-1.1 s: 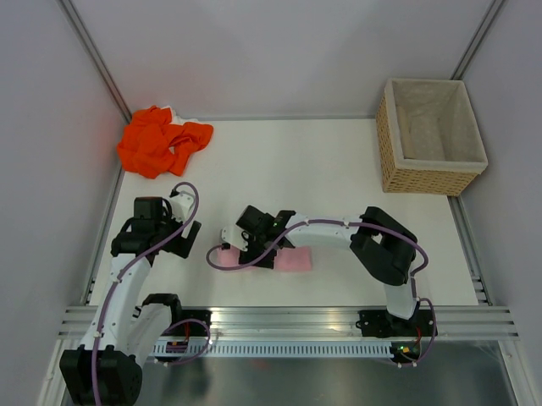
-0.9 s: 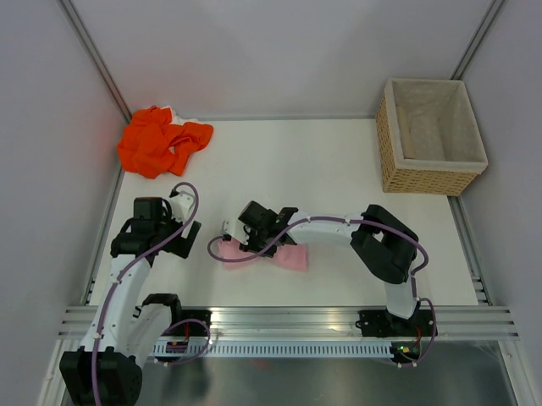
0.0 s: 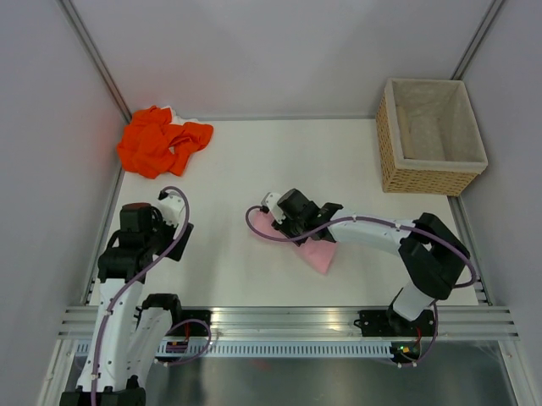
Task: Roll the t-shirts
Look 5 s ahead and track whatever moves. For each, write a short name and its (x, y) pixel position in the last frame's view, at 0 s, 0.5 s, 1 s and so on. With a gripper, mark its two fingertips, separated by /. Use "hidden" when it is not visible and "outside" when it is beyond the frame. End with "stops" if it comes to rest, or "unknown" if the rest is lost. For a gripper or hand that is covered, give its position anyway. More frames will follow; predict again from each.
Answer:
rolled pink t-shirt: (294, 239) (302, 229) (321, 170) (373, 117) (420, 96) (432, 107) (421, 133) stops
robot's left gripper: (153, 230)/(181, 242) (151, 234)/(180, 247) (152, 228)/(181, 241) (166, 193)/(190, 210) (182, 170)/(202, 186) (185, 176)/(205, 190) (179, 179)/(201, 193) (176, 178)/(199, 191) stops
robot's right gripper: (290, 237)/(294, 232) (296, 225)/(300, 221) (311, 183)/(316, 179) (375, 110)/(382, 109) (428, 88)/(436, 88) (439, 114)/(445, 113) (423, 138)/(429, 137) (412, 140)/(427, 141) (419, 105)/(437, 107) (418, 105)/(421, 106) (413, 108)/(416, 111)

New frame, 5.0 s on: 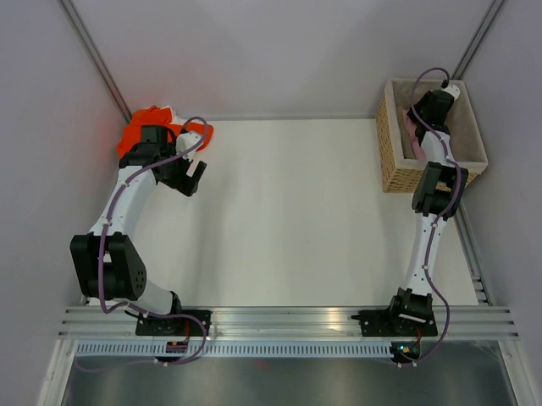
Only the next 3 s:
robot's left gripper: (173, 176)/(196, 189) (172, 174)/(195, 187) (175, 174)/(198, 187) (175, 174)/(198, 187) (175, 172)/(197, 185) (166, 179)/(192, 188) (164, 187)/(192, 193)
robot's right gripper: (413, 108)/(416, 110) (416, 114)/(424, 119) (428, 140)/(439, 152) (430, 148)/(430, 148) (420, 141)/(436, 155) (434, 121)/(462, 134) (422, 176)/(452, 187)

